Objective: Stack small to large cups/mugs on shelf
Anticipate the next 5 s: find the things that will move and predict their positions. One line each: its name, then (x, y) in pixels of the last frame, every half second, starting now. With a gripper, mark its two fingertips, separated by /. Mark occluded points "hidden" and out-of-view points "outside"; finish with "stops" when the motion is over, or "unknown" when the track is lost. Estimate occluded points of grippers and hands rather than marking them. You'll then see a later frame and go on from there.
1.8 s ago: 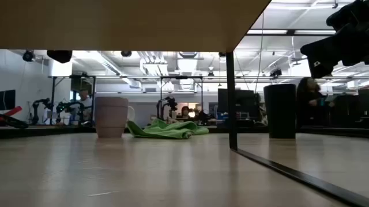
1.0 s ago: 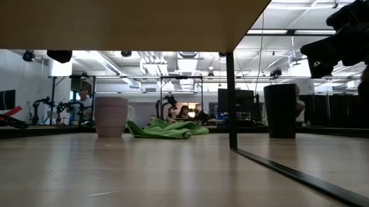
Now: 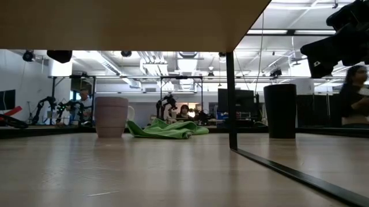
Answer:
robot's left gripper: (79, 17)/(79, 17) (79, 17)/(79, 17) (79, 17)/(79, 17) (79, 11)/(79, 11) (85, 15)/(85, 15) outside outside outside outside stops
robot's right gripper: (300, 51)/(300, 51) (300, 51)/(300, 51) (300, 51)/(300, 51) (294, 52)/(294, 52) (294, 35)/(294, 35) outside outside outside outside outside outside

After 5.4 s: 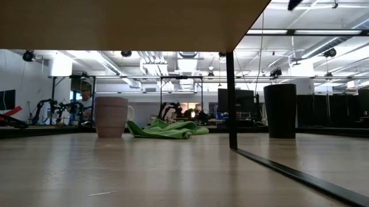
tall black cup: (281, 111) (281, 111) (281, 111) (281, 111) (281, 111) (281, 111) (279, 108) (278, 106) (262, 57) hidden hidden
robot's right gripper: (290, 12)/(289, 14) (288, 44)/(288, 45) (281, 65)/(281, 67) (275, 77)/(275, 78) (275, 83)/(275, 84) (276, 93)/(277, 94) (276, 94)/(276, 95) (278, 87)/(278, 87) (266, 38)/(266, 38) outside outside

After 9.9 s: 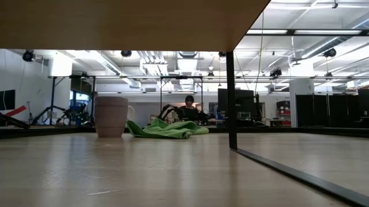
robot's left gripper: outside outside outside outside outside outside (101, 28)/(101, 28) (118, 49)/(118, 49) (123, 79)/(124, 78) (122, 96)/(125, 96) (126, 99)/(129, 99)

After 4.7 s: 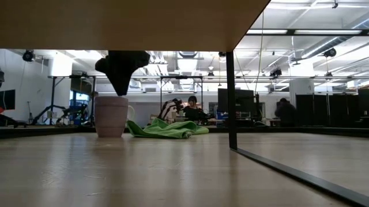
pink mug: (112, 117) (112, 117) (111, 117) (110, 117) (111, 115) (114, 108) (116, 77) (114, 53) hidden hidden hidden
robot's left gripper: (124, 98)/(128, 97) (127, 100)/(131, 99) (125, 102)/(129, 102) (119, 108)/(122, 108) (120, 108)/(121, 108) (124, 100)/(125, 100) (124, 68)/(124, 68) (116, 18)/(116, 18) outside outside outside

